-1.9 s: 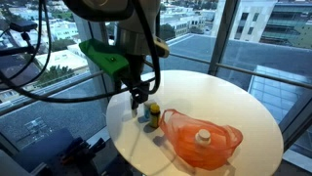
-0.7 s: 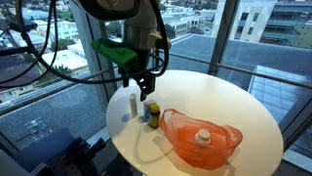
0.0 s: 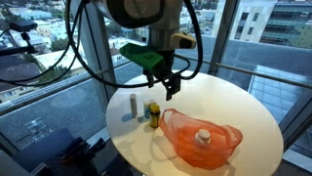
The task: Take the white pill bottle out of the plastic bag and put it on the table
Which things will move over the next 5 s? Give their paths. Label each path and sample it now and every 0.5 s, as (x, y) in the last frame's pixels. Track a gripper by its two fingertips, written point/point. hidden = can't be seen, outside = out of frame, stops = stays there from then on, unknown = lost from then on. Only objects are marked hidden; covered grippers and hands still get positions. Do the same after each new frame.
white pill bottle: (202, 141) (202, 141) (202, 141) (202, 141) (202, 141) (202, 141) (202, 141) (202, 141) (202, 141) (200, 140) (201, 135)
gripper: (168, 100)/(152, 88) (182, 110)/(165, 97) (182, 112)/(166, 99) (190, 119)/(173, 106) (201, 129)/(181, 115) (212, 133)/(189, 120) (215, 131)/(193, 119) (216, 136)/(193, 123) (213, 139)/(191, 127) (207, 137)/(196, 131) (208, 133)/(198, 127)

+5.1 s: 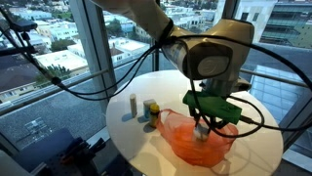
white pill bottle: (201, 134) (196, 117) (191, 92) (177, 80) (165, 80) (156, 83) (150, 87) (149, 91) (148, 94) stops
gripper: (208, 132)/(197, 126) (204, 113)/(194, 108) (198, 87)/(188, 84) (183, 75)/(175, 73) (169, 75)/(161, 73) (160, 78)/(153, 77) (154, 83)/(147, 82) (152, 88)/(145, 86) (151, 91)/(145, 90) (156, 89)/(143, 86) (161, 88)/(146, 83)

